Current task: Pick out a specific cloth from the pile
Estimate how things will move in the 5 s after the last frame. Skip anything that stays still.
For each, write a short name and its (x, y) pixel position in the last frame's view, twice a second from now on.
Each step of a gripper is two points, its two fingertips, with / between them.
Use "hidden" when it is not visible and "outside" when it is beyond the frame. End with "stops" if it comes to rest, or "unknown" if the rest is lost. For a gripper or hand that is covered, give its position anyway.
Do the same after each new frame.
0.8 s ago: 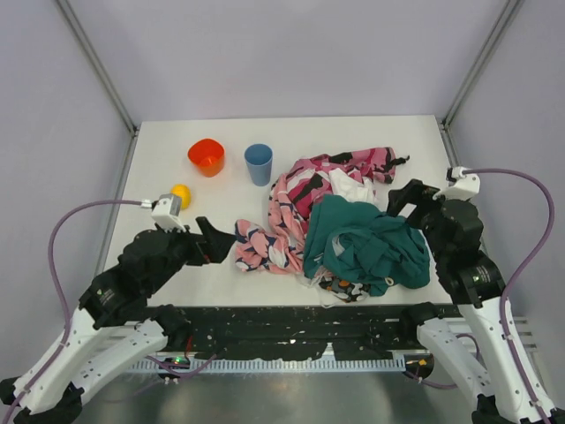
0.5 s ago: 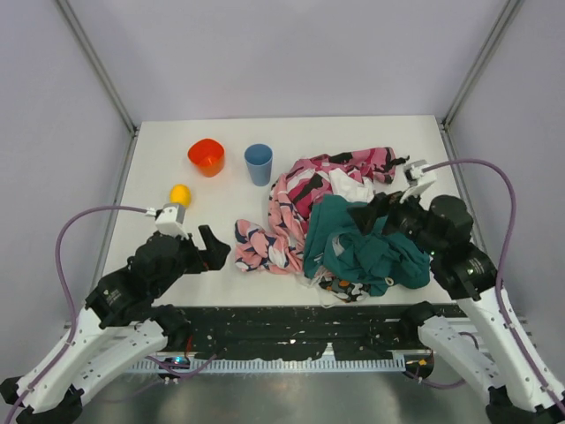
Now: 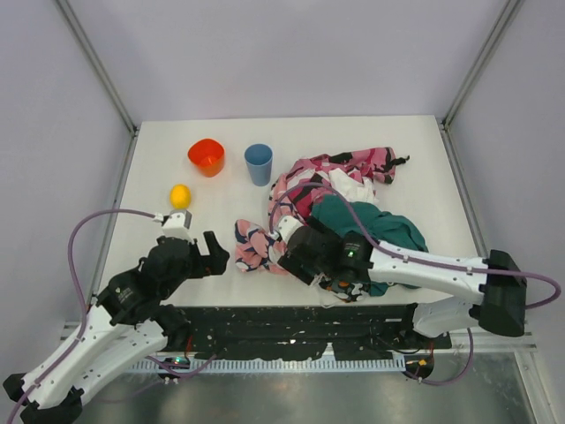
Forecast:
red cloth: hidden hidden hidden hidden (308, 229) (305, 226) (307, 227) (301, 220) (295, 204) (282, 201) (222, 208)
pink and navy patterned cloth: (273, 234) (271, 236) (275, 237) (296, 213) (325, 186) (349, 181) (336, 186) (338, 196) (353, 196) (363, 192) (366, 191)
teal cloth: (365, 245) (364, 246) (368, 238) (373, 236) (381, 241) (392, 250) (389, 252) (392, 255) (397, 257) (406, 259) (412, 260)
orange and black camouflage cloth: (335, 259) (335, 259) (334, 253) (320, 244) (306, 235) (304, 230) (306, 231) (316, 226) (332, 224) (342, 221) (338, 218)
magenta camouflage cloth: (337, 179) (337, 179) (341, 175) (345, 186) (351, 200) (358, 201) (355, 203) (364, 191) hidden hidden hidden
white cloth: (351, 189) (352, 191) (357, 183) hidden hidden hidden hidden hidden hidden hidden (307, 189)
left gripper: (207, 231)/(229, 255) (208, 233)/(229, 257) (208, 231)/(228, 255) (221, 228)/(240, 253) (245, 218)/(259, 245) (269, 199)/(275, 228) (285, 195)/(287, 218) (303, 188)/(303, 199) (313, 157)/(311, 163) (278, 130)/(276, 136) (208, 119)/(206, 125)
right gripper: (279, 261)/(310, 284) (275, 260)/(305, 283) (278, 238)/(291, 250) (320, 193)/(324, 200) (370, 157)/(371, 164) (387, 164)/(388, 171) (376, 167)/(377, 174) (361, 176)/(364, 183) (353, 181)/(357, 188) (357, 180)/(360, 187) (361, 178)/(365, 186)

